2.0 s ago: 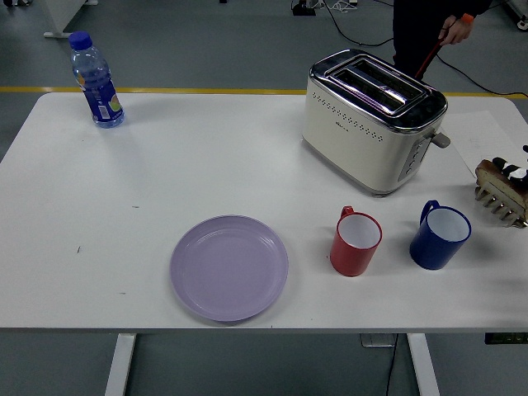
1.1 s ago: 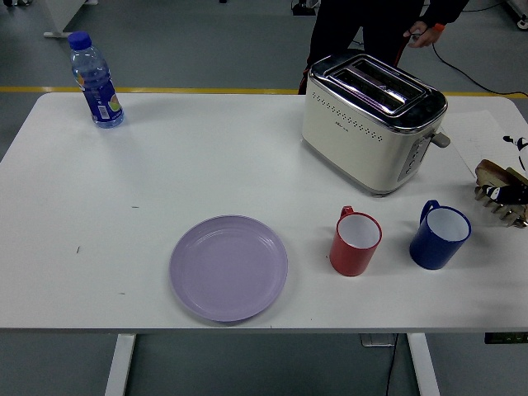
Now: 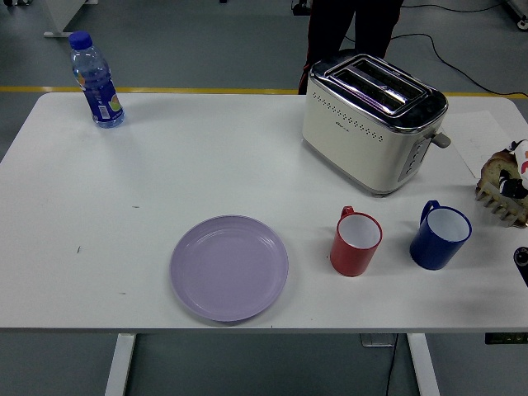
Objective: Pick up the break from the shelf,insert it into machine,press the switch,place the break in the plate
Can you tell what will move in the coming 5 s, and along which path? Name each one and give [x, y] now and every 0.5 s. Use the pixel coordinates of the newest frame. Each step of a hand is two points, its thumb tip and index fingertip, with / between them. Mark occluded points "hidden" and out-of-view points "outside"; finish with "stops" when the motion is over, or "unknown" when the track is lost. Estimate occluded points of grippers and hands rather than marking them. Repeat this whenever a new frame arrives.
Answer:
slice of bread: [505, 183] [507, 177] [522, 147] [522, 75] [492, 24] [444, 28] [395, 43] [385, 54] [385, 61] [379, 66] [374, 69]
five-fingered robot hand: [503, 172]/[503, 153] [510, 168]/[512, 144] [526, 134]/[526, 114] [526, 54]/[526, 37] [497, 0]/[507, 0] [440, 2]/[450, 0] [391, 12]/[398, 4] [380, 28]/[385, 12] [380, 35]/[380, 17] [370, 42]/[370, 22] [365, 45]/[367, 21]

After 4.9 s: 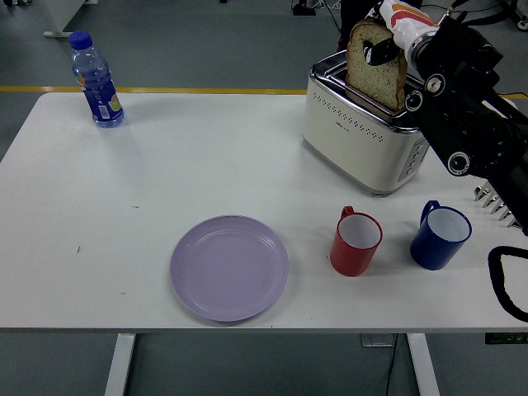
slice of bread: [377, 67] [363, 80] [363, 80] [363, 81] [362, 85] [369, 73] [375, 69] [372, 76] [372, 86] [368, 90] [363, 91]
five-fingered robot hand: [366, 44]/[367, 23] [359, 51]/[365, 11] [366, 54]/[372, 16] [359, 52]/[364, 21] [361, 53]/[359, 33] [375, 38]/[368, 26] [391, 34]/[382, 26] [391, 42]/[384, 34] [380, 36]/[392, 15] [396, 12]/[427, 0] [461, 11]/[483, 0]

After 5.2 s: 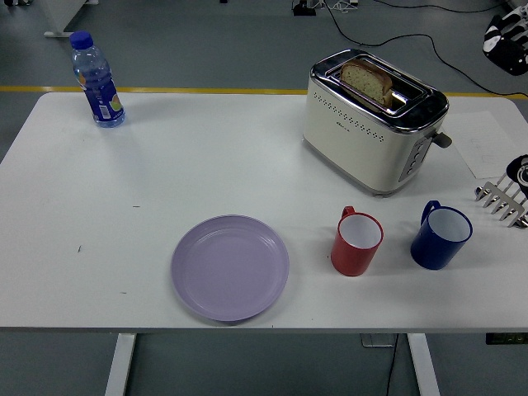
slice of bread: [362, 92] [362, 92] [362, 92] [362, 92] [361, 100] [359, 108] [360, 111] [361, 92] stops
grey toaster lever: [441, 140] [441, 140] [441, 140] [441, 140] [437, 148] [431, 160] [431, 166] [441, 140] stops
five-fingered robot hand: [496, 18]/[507, 0] [474, 120]/[464, 110] [461, 145]/[450, 138] [454, 145]/[441, 139] [447, 153]/[436, 148] [442, 166]/[431, 159] [446, 171]/[435, 166] [482, 155]/[474, 151] [489, 116]/[483, 104] [427, 77]/[455, 43] [372, 62]/[400, 20]

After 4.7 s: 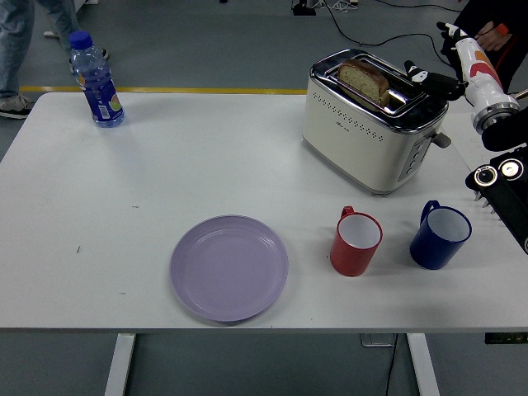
slice of bread: [361, 92] [361, 92] [361, 92] [361, 92] [362, 92] [364, 89] [364, 84] [386, 46] [397, 11] [324, 48] [242, 146]
five-fingered robot hand: [408, 63]/[438, 25] [348, 62]/[375, 17] [345, 76]/[365, 38] [347, 85]/[358, 53] [359, 84]/[360, 58] [367, 79]/[365, 56] [367, 64]/[364, 46] [396, 21]/[393, 14] [417, 0]/[415, 0] [346, 30]/[342, 12] [261, 114]/[254, 88]

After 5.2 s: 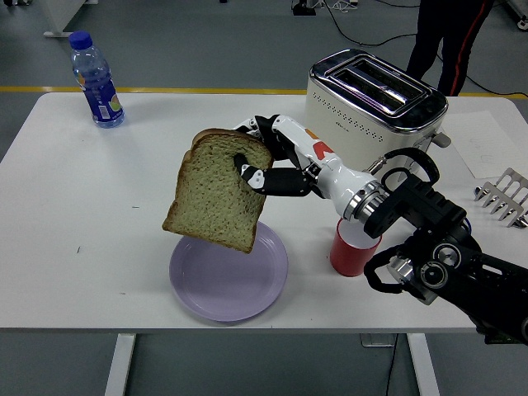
slice of bread: [219, 190] [199, 249] [193, 267] [210, 257] [224, 257] [225, 255] [220, 261] stops
purple plate: [229, 268] [229, 268] [230, 267] [233, 266] [237, 260] [236, 257] [234, 261] stops
five-fingered robot hand: [238, 158]/[231, 134] [211, 217]/[204, 196] [202, 237]/[194, 217] [219, 229]/[211, 211] [229, 229]/[221, 212] [226, 229]/[218, 210] [224, 223]/[217, 190] [219, 161]/[217, 110] [310, 30]/[321, 15] outside outside

